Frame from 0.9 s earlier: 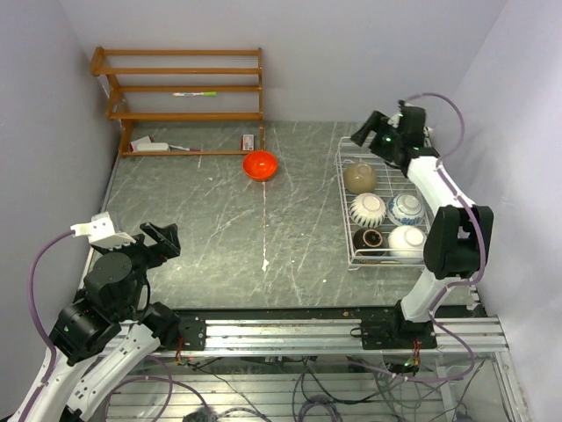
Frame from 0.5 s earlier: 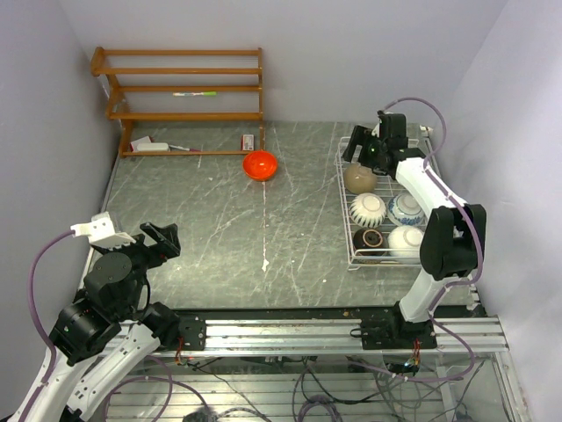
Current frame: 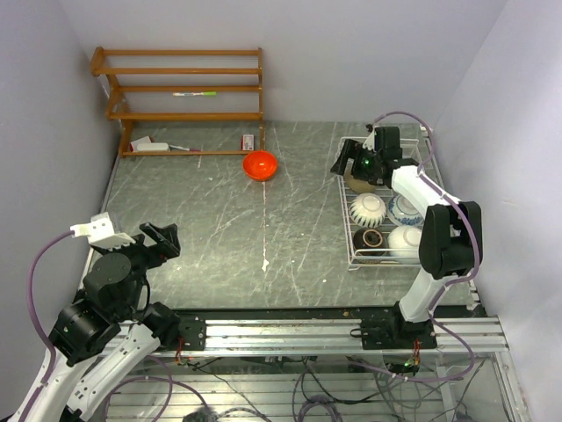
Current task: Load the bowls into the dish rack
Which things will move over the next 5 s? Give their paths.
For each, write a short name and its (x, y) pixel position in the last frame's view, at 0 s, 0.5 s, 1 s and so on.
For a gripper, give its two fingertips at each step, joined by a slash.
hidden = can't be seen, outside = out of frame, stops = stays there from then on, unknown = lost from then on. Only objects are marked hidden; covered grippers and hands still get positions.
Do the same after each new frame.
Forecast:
orange bowl: (260, 165) (260, 165) (260, 165) (260, 165) (260, 165) (260, 165) (260, 165) hidden hidden (270, 167) (297, 155)
tan bowl: (361, 178) hidden (386, 173) (388, 174) hidden hidden (407, 172) stops
robot's right gripper: (333, 170)/(355, 177) (348, 173)/(372, 183) (345, 154)/(369, 162) (354, 152)/(377, 162) (376, 164)/(398, 178) (368, 151)/(393, 163) (279, 143)/(303, 135) (246, 181)/(263, 166) (252, 182)/(263, 172) (255, 174)/(256, 173) (297, 148)/(297, 148)

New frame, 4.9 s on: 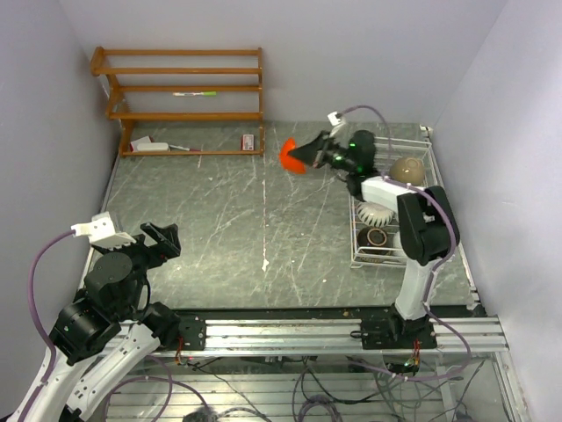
orange bowl: (292, 156) (335, 152) (361, 160) (368, 167) (369, 166) (367, 162) (366, 160) (367, 164) (367, 171) (367, 176) hidden
robot's right gripper: (288, 154)/(288, 154) (342, 145)/(341, 145) (366, 153)/(366, 153) (373, 155)/(373, 156) (375, 154)/(375, 155) (370, 147)/(370, 149) (371, 152)/(371, 154) (377, 159)/(377, 166) (379, 171)/(380, 181) (391, 158)/(396, 170) (340, 144)/(365, 154)

